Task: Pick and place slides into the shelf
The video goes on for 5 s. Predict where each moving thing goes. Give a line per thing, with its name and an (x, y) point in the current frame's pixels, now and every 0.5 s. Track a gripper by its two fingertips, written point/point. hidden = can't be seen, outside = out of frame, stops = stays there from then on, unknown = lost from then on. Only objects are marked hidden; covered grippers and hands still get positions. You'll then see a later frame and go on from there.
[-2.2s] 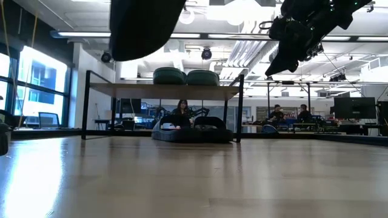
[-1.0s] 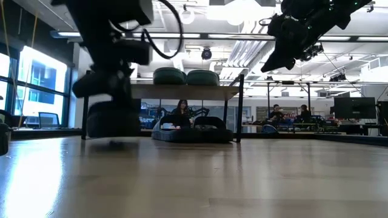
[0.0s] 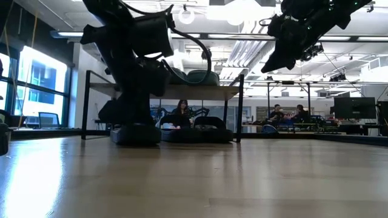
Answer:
black slide sandal: (135, 128) (135, 128) (135, 128) (135, 128) (135, 128) (135, 128) (139, 129) (144, 129) (145, 129) (147, 129) (150, 129)
robot's left gripper: (147, 115)/(147, 115) (148, 114)/(146, 118) (150, 107)/(145, 115) (156, 79)/(154, 86) (127, 29)/(127, 28) (99, 107)/(99, 107) (112, 125)/(112, 125) (123, 136)/(123, 136) (122, 134)/(122, 134) (122, 130)/(122, 130) (131, 127)/(131, 127)

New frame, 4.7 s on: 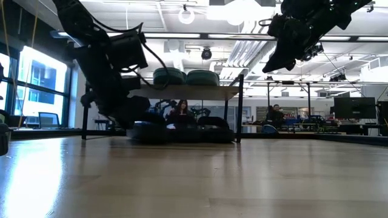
robot's left gripper: (126, 128)/(126, 128) (127, 130)/(128, 130) (129, 124)/(129, 124) (160, 109)/(160, 109) (158, 131)/(158, 131) (152, 132)/(152, 132) (152, 135)/(152, 135) (187, 91)/(187, 91) outside outside outside
robot's right gripper: (262, 71)/(262, 71) (262, 71)/(262, 71) (262, 71)/(262, 71) (262, 71)/(262, 71) (262, 71)/(262, 71) (263, 71)/(263, 71) (263, 71)/(263, 71) (263, 71)/(263, 71) (262, 70)/(262, 70) (263, 75)/(263, 75) (267, 79)/(267, 79)

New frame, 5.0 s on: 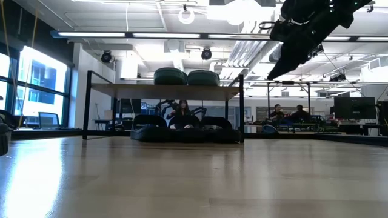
black slide sandal: (2, 134) (2, 134) (2, 134) (2, 134) (2, 134) (41, 96) (79, 58) (106, 30) (85, 44) (64, 57) (59, 75)
robot's left gripper: outside outside outside outside outside outside outside outside outside (116, 18)/(116, 18) (92, 95)/(92, 95)
robot's right gripper: (267, 79)/(267, 79) (266, 79)/(266, 79) (265, 78)/(265, 78) (264, 77)/(264, 77) (264, 76)/(264, 76) (264, 76)/(264, 76) (264, 76)/(264, 76) (264, 76)/(264, 76) (264, 76)/(264, 76) (261, 73)/(261, 73) (261, 74)/(261, 74)

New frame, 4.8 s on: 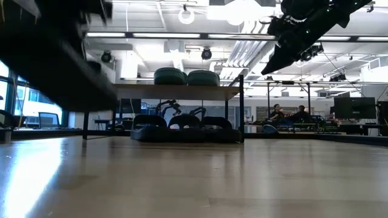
black slide sandal: (52, 65) (71, 88) (90, 111) (100, 123) (103, 126) (106, 127) (108, 128) (107, 128) (105, 130) stops
robot's left gripper: (89, 72)/(89, 72) (110, 107)/(110, 107) (113, 112)/(113, 112) (111, 120)/(111, 120) (113, 119)/(113, 119) (112, 117)/(113, 123) (114, 117)/(114, 124) (113, 118)/(112, 124) (112, 118)/(111, 124) (112, 116)/(112, 120) (111, 116)/(111, 121)
robot's right gripper: (261, 74)/(261, 74) (262, 75)/(262, 75) (265, 78)/(265, 78) stops

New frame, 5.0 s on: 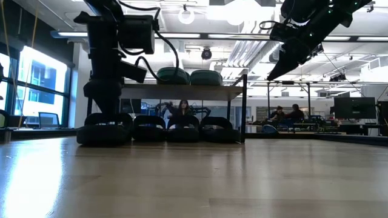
robot's left gripper: (111, 116)/(111, 121) (112, 106)/(111, 110) (118, 76)/(114, 65) (126, 110)/(125, 109) (113, 140)/(113, 140) (108, 132)/(108, 132) (105, 124)/(105, 124) (109, 123)/(109, 123) (116, 130)/(116, 130) (129, 114)/(129, 114) (173, 29)/(173, 29)

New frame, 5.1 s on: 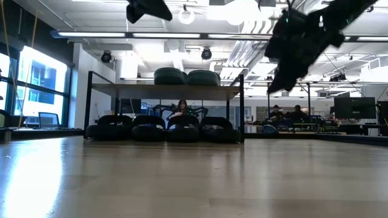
robot's left gripper: (172, 22)/(172, 22) (172, 19)/(172, 19) (172, 19)/(172, 19) (172, 19)/(172, 19) (172, 20)/(172, 20) (165, 25)/(165, 25) (149, 57)/(149, 57) (155, 80)/(155, 80) (155, 80)/(155, 80) (156, 81)/(156, 81) (155, 70)/(155, 70)
robot's right gripper: (266, 88)/(266, 88) (261, 116)/(261, 116) (246, 132)/(246, 132) (237, 134)/(237, 134) (237, 137)/(237, 137) (245, 118)/(245, 118) (250, 83)/(250, 83) (254, 86)/(254, 86) (256, 90)/(256, 90) stops

